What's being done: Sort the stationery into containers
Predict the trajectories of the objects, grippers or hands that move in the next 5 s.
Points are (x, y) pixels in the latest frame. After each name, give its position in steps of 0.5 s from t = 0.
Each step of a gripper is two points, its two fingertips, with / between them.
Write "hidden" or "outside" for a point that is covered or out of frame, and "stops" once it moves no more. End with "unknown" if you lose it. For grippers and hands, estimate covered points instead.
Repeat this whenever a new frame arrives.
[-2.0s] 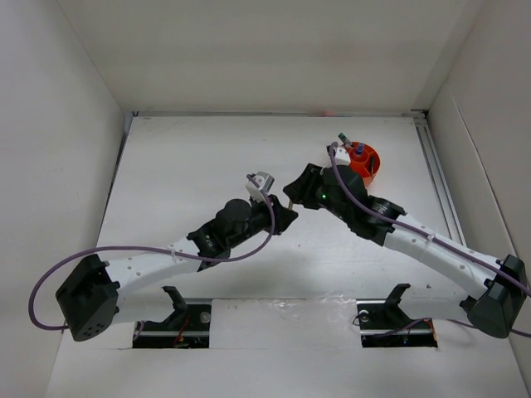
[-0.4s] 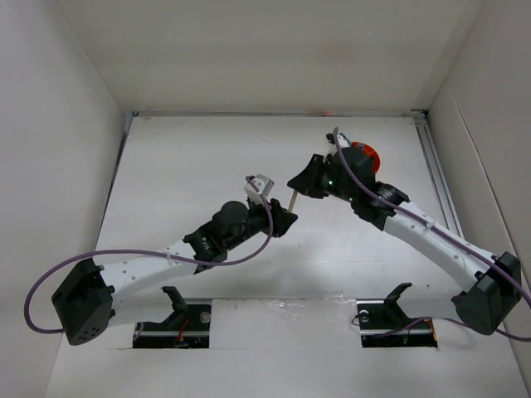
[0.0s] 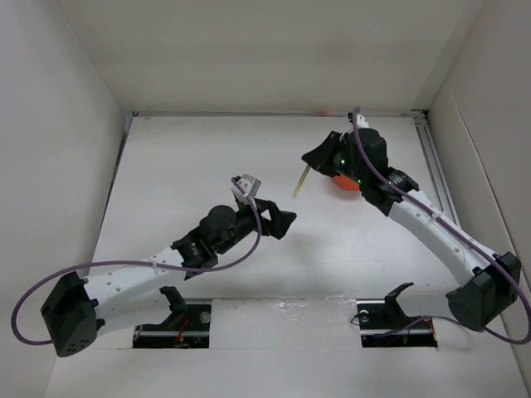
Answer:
pale yellow pen: (301, 180) (353, 120) hidden hidden hidden hidden hidden hidden hidden hidden hidden
left gripper: (296, 215)/(285, 231) (289, 217)/(276, 237) stops
right gripper: (302, 158)/(309, 165) (359, 108)/(362, 115) (355, 117)/(360, 122) (353, 130)/(359, 135) (348, 139)/(354, 143) (335, 143)/(341, 147) (327, 147)/(334, 152) (325, 149)/(332, 153) (324, 150)/(331, 154) (322, 151)/(329, 155) (319, 153)/(327, 157)

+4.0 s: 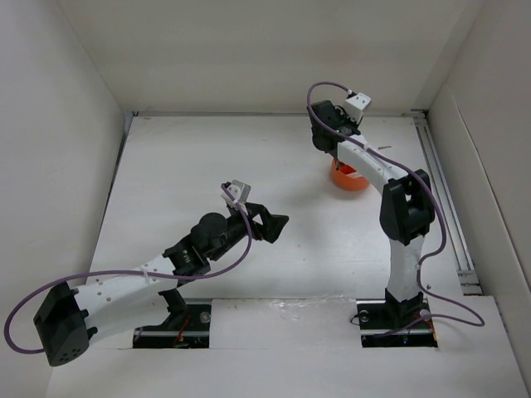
right gripper: (324, 150)/(331, 154) (321, 151)/(329, 155) (319, 153)/(327, 157) (317, 154)/(325, 158) (315, 155)/(323, 159) (313, 156)/(320, 160) (311, 158)/(318, 162) (309, 159)/(316, 163) (307, 160)/(314, 164) (304, 161)/(312, 165) (302, 162)/(310, 167)

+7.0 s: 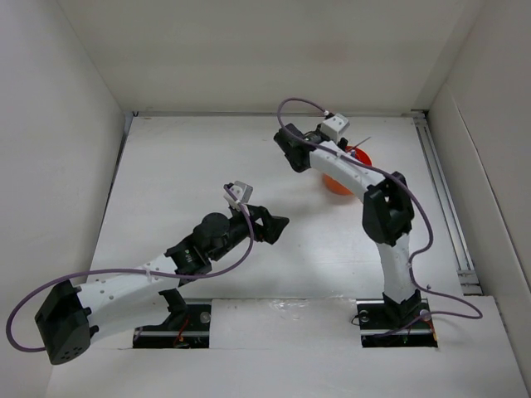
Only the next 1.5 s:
left gripper: (290, 219)/(276, 239) (290, 219)/(276, 239) (286, 217)/(266, 205) (291, 214)/(273, 198)
right gripper: (294, 167)/(301, 172) (318, 131)/(324, 148) (359, 184)/(362, 203) (354, 199)/(363, 217)

